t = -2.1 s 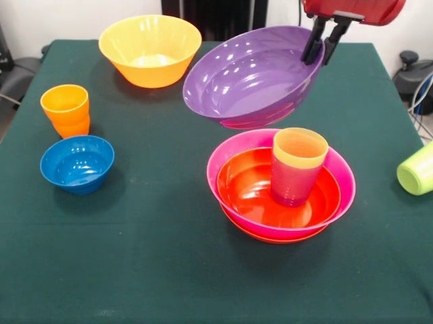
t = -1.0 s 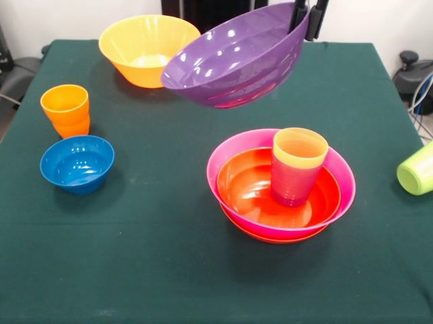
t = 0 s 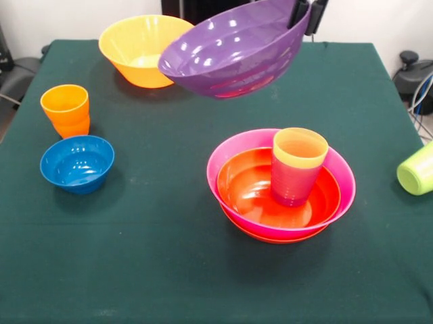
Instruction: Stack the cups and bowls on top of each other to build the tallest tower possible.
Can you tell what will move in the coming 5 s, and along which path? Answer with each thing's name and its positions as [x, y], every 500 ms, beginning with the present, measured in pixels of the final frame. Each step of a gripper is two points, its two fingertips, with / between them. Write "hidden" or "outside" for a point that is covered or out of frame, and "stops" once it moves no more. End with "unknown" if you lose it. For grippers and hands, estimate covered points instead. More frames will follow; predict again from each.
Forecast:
purple bowl: [235, 48] [219, 42] [194, 41] [202, 33] [223, 29] [239, 33] [231, 37] [220, 35] [218, 12] [248, 0] [276, 4]
gripper: [311, 33]/[311, 33] [292, 29]/[292, 29] [270, 31]/[270, 31] [269, 25]/[269, 25] [295, 27]/[295, 27] [310, 40]/[310, 40] [297, 49]/[297, 49] [281, 56]/[281, 56] [271, 37]/[271, 37] [291, 14]/[291, 14] [319, 15]/[319, 15]

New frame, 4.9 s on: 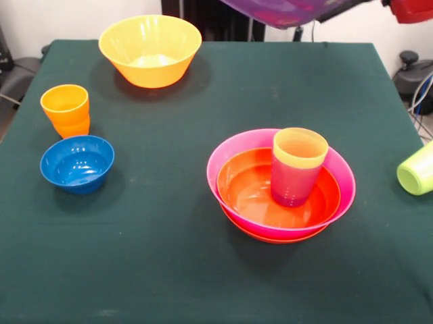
purple bowl: [273, 0] [289, 19] [290, 57] [304, 80] [320, 91] [327, 91] [325, 99] [302, 111] [269, 133] [266, 134] [265, 128]
gripper: [318, 14]/[318, 14] [343, 48]/[343, 48] [353, 84]/[353, 84] [372, 103]/[372, 103] [388, 109]/[388, 109] [395, 109]/[395, 109] [394, 115]/[394, 115] [373, 129]/[373, 129] [341, 151]/[341, 151] [337, 153]/[337, 153] [337, 148]/[337, 148]

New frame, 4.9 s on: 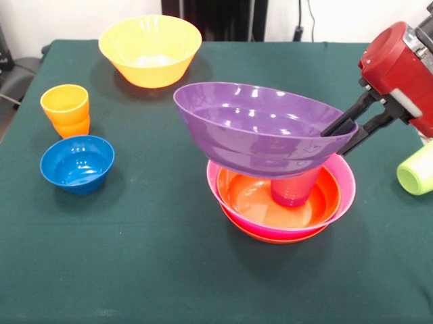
purple bowl: [265, 128] [272, 123] [276, 112] [278, 101] [273, 97] [258, 93] [235, 73] [249, 41] [296, 21] [305, 18] [276, 11]
gripper: [336, 149]/[336, 149] [345, 143]/[345, 143] [355, 130]/[355, 130] [360, 119]/[360, 119] [351, 116]/[351, 116] [334, 116]/[334, 116] [305, 103]/[305, 103] [310, 87]/[310, 87] [342, 70]/[342, 70] [345, 71]/[345, 71] [314, 63]/[314, 63]

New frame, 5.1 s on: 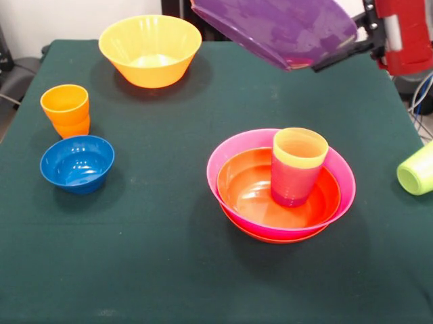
purple bowl: [273, 10] [247, 2] [249, 0] [255, 2] [246, 1] [223, 0] [230, 15] [263, 37] [291, 66] [305, 95] [315, 111]
gripper: [312, 62]/[312, 62] [284, 46]/[284, 46] [289, 35]/[289, 35] [296, 34]/[296, 34] [298, 34]/[298, 34] [259, 30]/[259, 30] [280, 36]/[280, 36] [326, 43]/[326, 43] [362, 61]/[362, 61] [373, 92]/[373, 92] [387, 101]/[387, 101]

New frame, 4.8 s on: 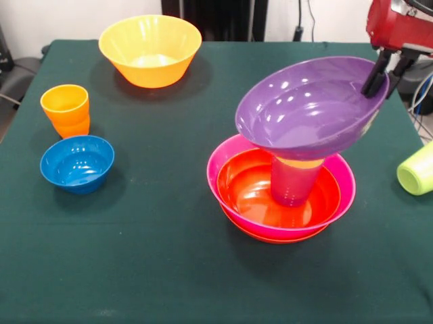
purple bowl: [312, 108] [320, 115] [326, 118] [327, 120] [311, 119] [275, 104] [262, 86] [265, 85] [266, 95] [262, 102] [265, 106]
gripper: [381, 98]/[381, 98] [386, 103]/[386, 103] [392, 104]/[392, 104] [399, 107]/[399, 107] [377, 109]/[377, 109] [343, 98]/[343, 98] [322, 84]/[322, 84] [330, 89]/[330, 89] [324, 100]/[324, 100] [317, 108]/[317, 108] [316, 113]/[316, 113]

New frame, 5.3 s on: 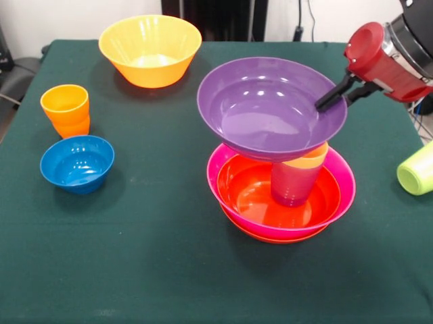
purple bowl: [272, 109] [282, 110] [283, 109] [287, 106] [288, 107] [290, 107] [291, 108] [290, 109] [285, 109] [274, 110] [262, 117]
gripper: [326, 114]/[326, 114] [337, 113]/[337, 113] [340, 112]/[340, 112] [345, 109]/[345, 109] [347, 108]/[347, 108] [352, 108]/[352, 108] [352, 109]/[352, 109] [351, 110]/[351, 110] [346, 111]/[346, 111] [334, 116]/[334, 116] [319, 126]/[319, 126]

